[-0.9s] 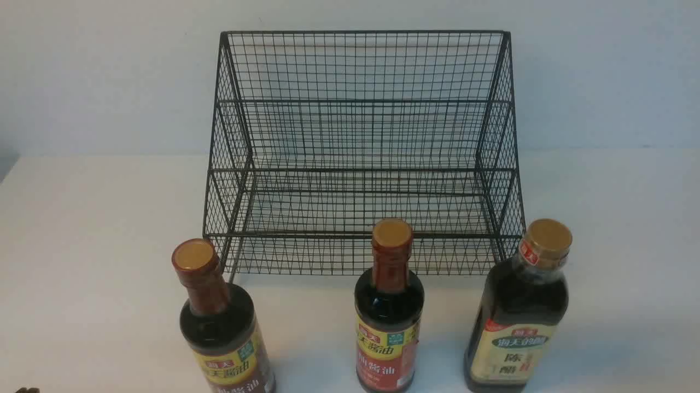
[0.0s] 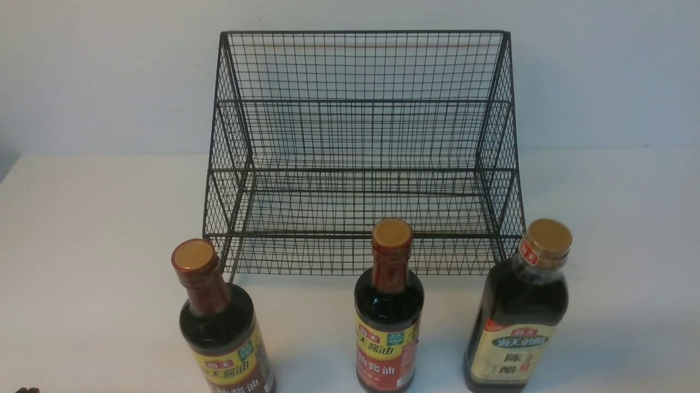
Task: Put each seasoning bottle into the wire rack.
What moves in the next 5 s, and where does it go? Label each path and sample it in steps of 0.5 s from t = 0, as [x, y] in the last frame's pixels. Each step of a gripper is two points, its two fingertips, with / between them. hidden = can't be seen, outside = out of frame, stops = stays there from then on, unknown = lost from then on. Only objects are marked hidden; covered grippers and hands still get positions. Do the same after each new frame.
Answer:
dark vinegar bottle with cream label: [520, 309] [520, 309] [520, 309] [520, 309] [520, 309] [517, 306] [538, 323] [508, 190] [478, 57] [480, 106] [480, 136]
right gripper: outside outside outside [611, 254]/[650, 228] [544, 260]/[590, 229] [509, 253]/[525, 237] [535, 263]/[551, 245] outside outside outside [467, 73]/[482, 63]

